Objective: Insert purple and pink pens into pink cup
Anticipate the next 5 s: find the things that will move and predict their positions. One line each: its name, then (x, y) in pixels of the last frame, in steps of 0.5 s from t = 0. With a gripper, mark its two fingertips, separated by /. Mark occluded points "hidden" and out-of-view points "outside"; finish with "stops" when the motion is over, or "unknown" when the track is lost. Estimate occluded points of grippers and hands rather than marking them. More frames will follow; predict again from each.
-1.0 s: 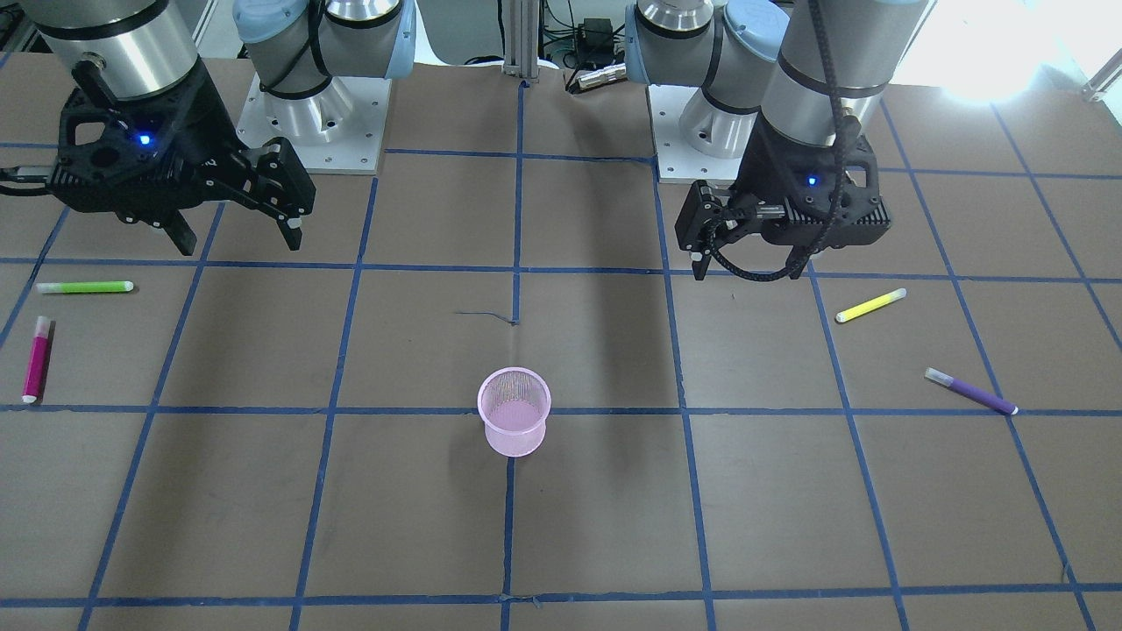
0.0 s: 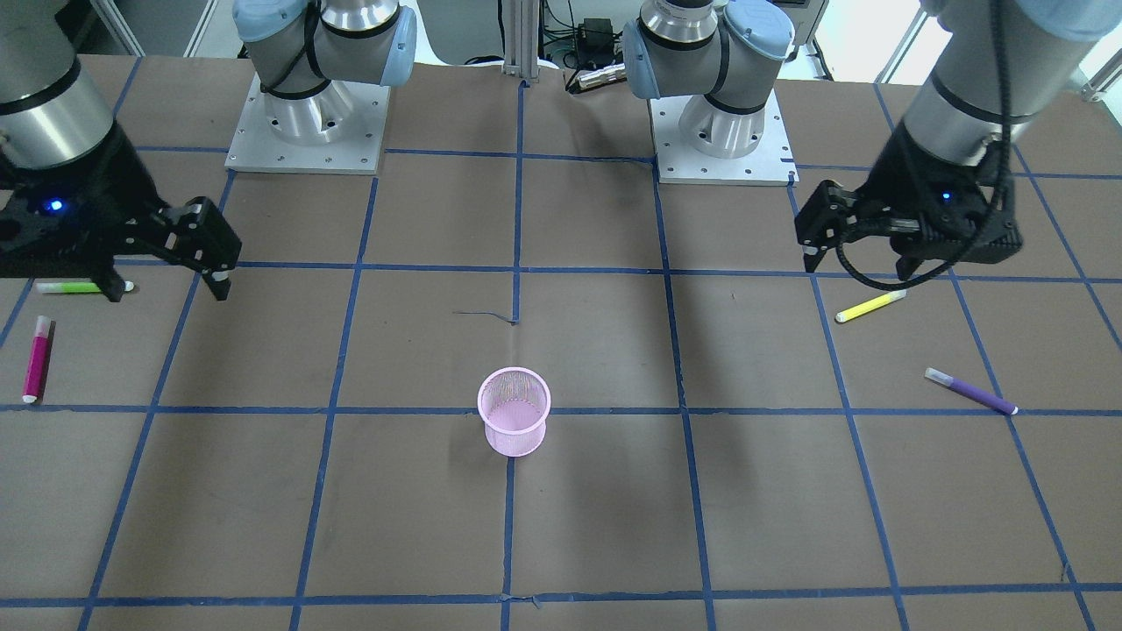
pink pen: (37, 359) (37, 359) (37, 359) (37, 359) (37, 359) (29, 362) (22, 374) (51, 404) (220, 391) (389, 378) (502, 375)
robot's left gripper: (890, 275)/(806, 268) (1003, 314)/(927, 277) (1088, 388)/(1021, 339) (1090, 442)/(1035, 391) (1044, 442)/(1010, 388) (1018, 420)/(1007, 369) (1005, 434)/(1011, 386) (1003, 441)/(1007, 393) (997, 432)/(999, 387) (993, 422)/(994, 394) (995, 410)/(996, 405)
robot's right gripper: (227, 290)/(130, 291) (107, 359)/(17, 359) (52, 367)/outside (45, 374)/outside (55, 378)/(5, 397) (52, 381)/(22, 391) (32, 392)/(17, 396) (77, 430)/(60, 436) (306, 422)/(290, 432) (495, 392)/(480, 400) (525, 398)/(510, 405)

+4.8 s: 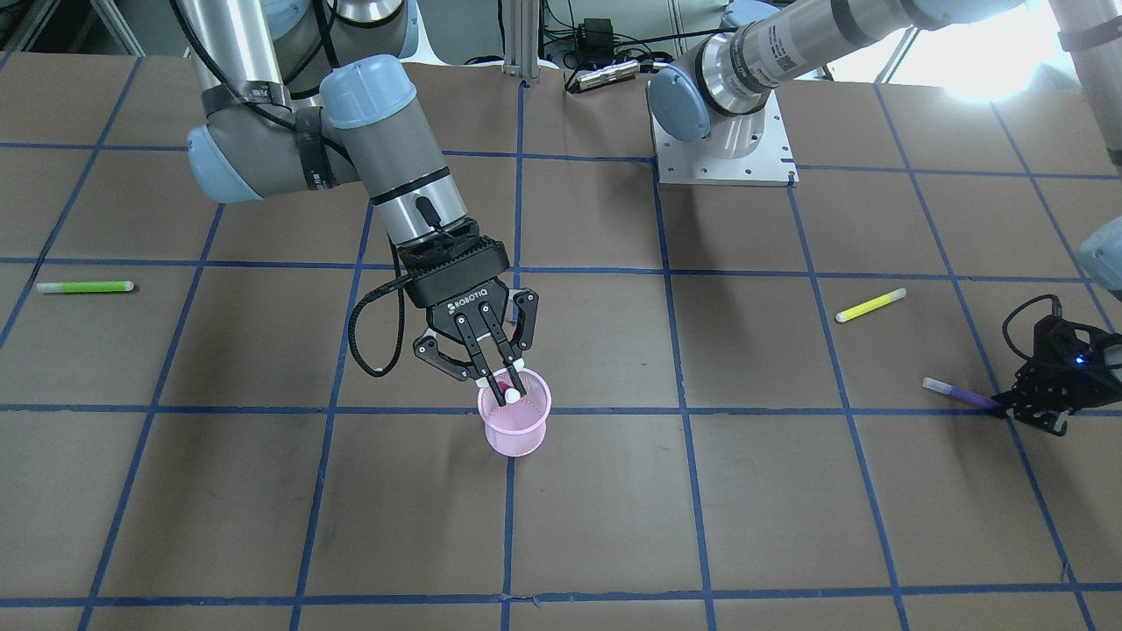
pink pen: (500, 370) (507, 385) (514, 401) (520, 417) stops
purple pen: (968, 396) (958, 380) (948, 364) (938, 348) (819, 342) (695, 337) (602, 350) (548, 380) (540, 391) (533, 401) (528, 408)
robot's left gripper: (994, 413)/(995, 402) (1001, 411)/(1001, 406) (1012, 388)/(1011, 383) (981, 351)/(979, 345) (880, 312)/(876, 305) (737, 305)/(734, 299) (630, 336)/(628, 331) (578, 365)/(577, 360) (563, 369)/(563, 364) (557, 381)/(558, 347) (605, 372)/(589, 321)
robot's right gripper: (520, 393)/(506, 400) (529, 410)/(515, 417) (528, 420)/(514, 427) (515, 411)/(456, 436) (370, 414)/(280, 439) (288, 315)/(193, 331) (276, 256)/(184, 259) (248, 267)/(152, 270) (213, 270)/(117, 272) (194, 268)/(96, 273) (191, 268)/(94, 273)

